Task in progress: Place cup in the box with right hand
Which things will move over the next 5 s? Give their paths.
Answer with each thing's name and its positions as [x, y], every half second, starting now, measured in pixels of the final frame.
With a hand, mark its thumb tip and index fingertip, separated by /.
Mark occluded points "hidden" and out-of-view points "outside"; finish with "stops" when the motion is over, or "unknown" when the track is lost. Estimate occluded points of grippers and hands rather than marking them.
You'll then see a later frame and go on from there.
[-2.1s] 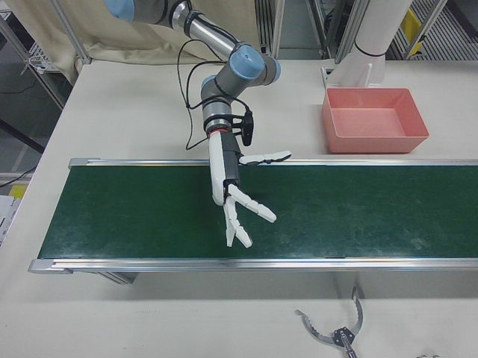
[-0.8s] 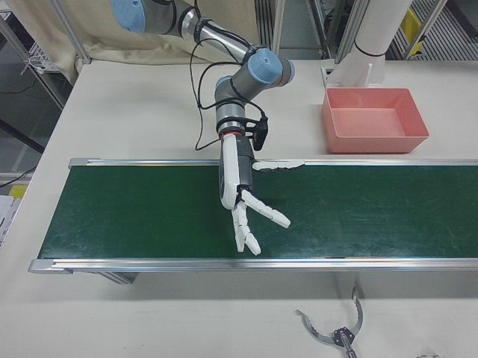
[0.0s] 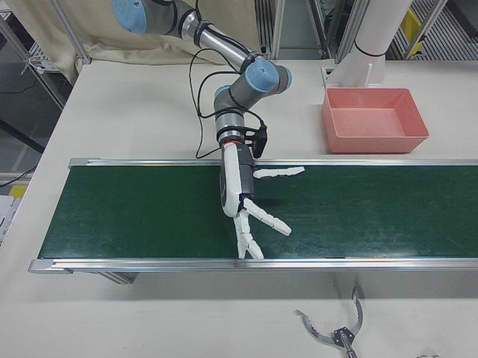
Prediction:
blue plastic cup: hidden hidden hidden hidden hidden [422, 202] [390, 202] [345, 201] [299, 200] [292, 183] [305, 158]
white five-fingered robot hand: [303, 169]/[289, 232] [302, 174]/[287, 236] [304, 171]/[291, 235] [307, 169]/[295, 233] [309, 170]/[297, 232] [311, 171]/[300, 230] [309, 168]/[300, 230] [308, 168]/[299, 230] [308, 168]/[298, 230] [316, 159]/[309, 212] [328, 143]/[326, 184]

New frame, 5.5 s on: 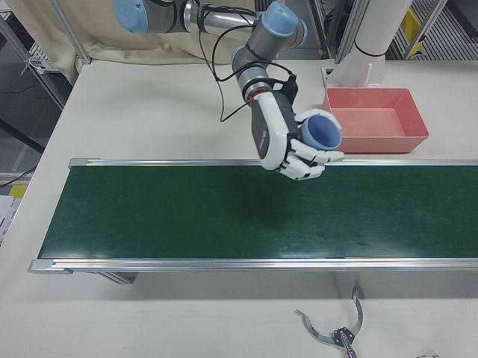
blue plastic cup: [317, 133] [344, 118] [371, 102] [382, 99] [366, 119] [357, 129] hidden hidden [349, 131] stops
white five-fingered robot hand: [340, 128]/[344, 156] [361, 111]/[369, 135] [381, 93]/[395, 114] [395, 78]/[414, 100] [398, 68]/[422, 99] [388, 65]/[410, 102] [351, 72]/[362, 114] [281, 82]/[274, 130] [214, 92]/[191, 147] [160, 102]/[127, 162] [141, 113]/[103, 168]

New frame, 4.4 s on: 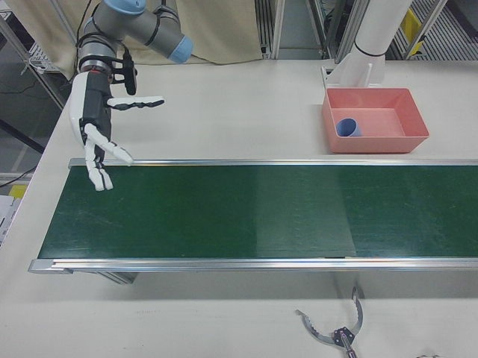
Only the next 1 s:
white five-fingered robot hand: [164, 100]/[131, 161] [144, 111]/[107, 167] [127, 121]/[84, 172]

